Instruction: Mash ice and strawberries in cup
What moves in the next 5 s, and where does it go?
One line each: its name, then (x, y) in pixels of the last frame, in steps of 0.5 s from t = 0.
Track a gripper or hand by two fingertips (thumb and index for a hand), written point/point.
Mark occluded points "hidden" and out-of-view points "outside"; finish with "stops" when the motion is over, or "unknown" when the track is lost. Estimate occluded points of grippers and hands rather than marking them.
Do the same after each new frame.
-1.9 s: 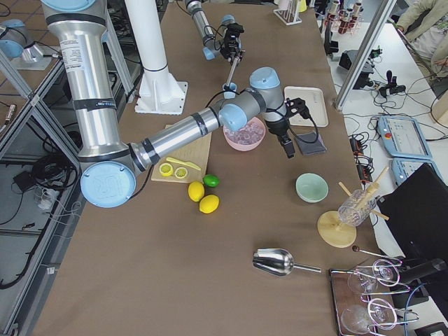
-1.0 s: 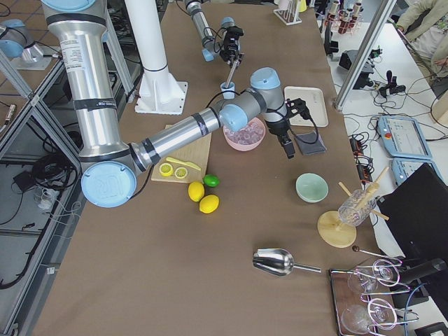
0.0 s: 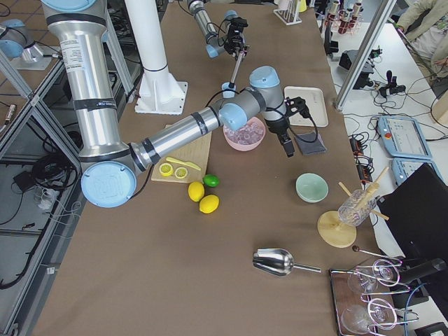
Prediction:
metal muddler with black tip: (236, 70) (236, 71) (236, 73) (236, 74) (236, 74) (242, 68) (257, 54) (273, 40) (280, 26) (279, 14) (279, 2)
human hand on the left: (402, 31)/(399, 33) (401, 30)/(399, 32) (401, 29)/(398, 32) (401, 28)/(398, 31) (402, 26)/(397, 28) (402, 24)/(396, 26) stops
robot's left gripper: (241, 61)/(237, 60) (242, 62)/(237, 62) (241, 63)/(236, 63) (241, 65)/(237, 65) (242, 67)/(237, 67) (245, 59)/(240, 59) (262, 47)/(258, 46) (283, 31)/(280, 31) (293, 22)/(291, 22) (295, 7)/(294, 6) outside

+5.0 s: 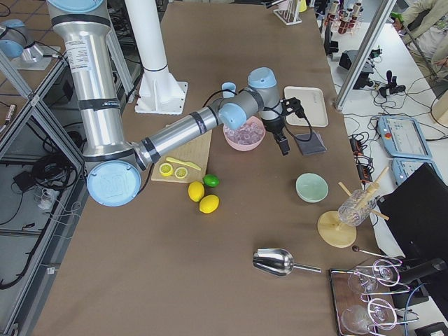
metal muddler with black tip: (279, 1) (273, 2) (268, 2) (264, 3) (261, 6) (259, 9) (256, 11) (254, 13) (251, 14) stops
robot's left gripper: outside outside outside (273, 2)/(273, 3) (269, 5)/(268, 7) (266, 10)/(266, 11) (263, 14)/(262, 16) (260, 16)/(259, 18) (257, 17)/(257, 19) stops

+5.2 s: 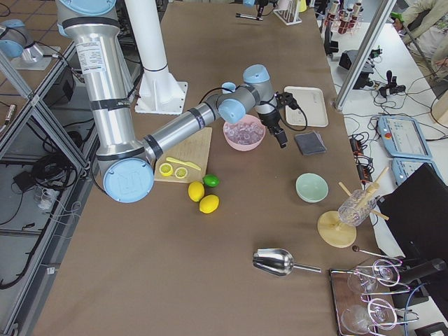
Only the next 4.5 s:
robot's left gripper: (256, 19)/(255, 21) (257, 16)/(256, 22) (265, 8)/(263, 15) outside/(278, 0) outside outside outside/(297, 1) outside/(294, 0) outside outside
robot's right gripper: (273, 134)/(283, 146) (273, 134)/(283, 146) (274, 133)/(284, 145) (278, 140)/(288, 153) (290, 161)/(299, 179) (286, 181)/(294, 201) (285, 183)/(293, 204) (286, 184)/(294, 205) stops

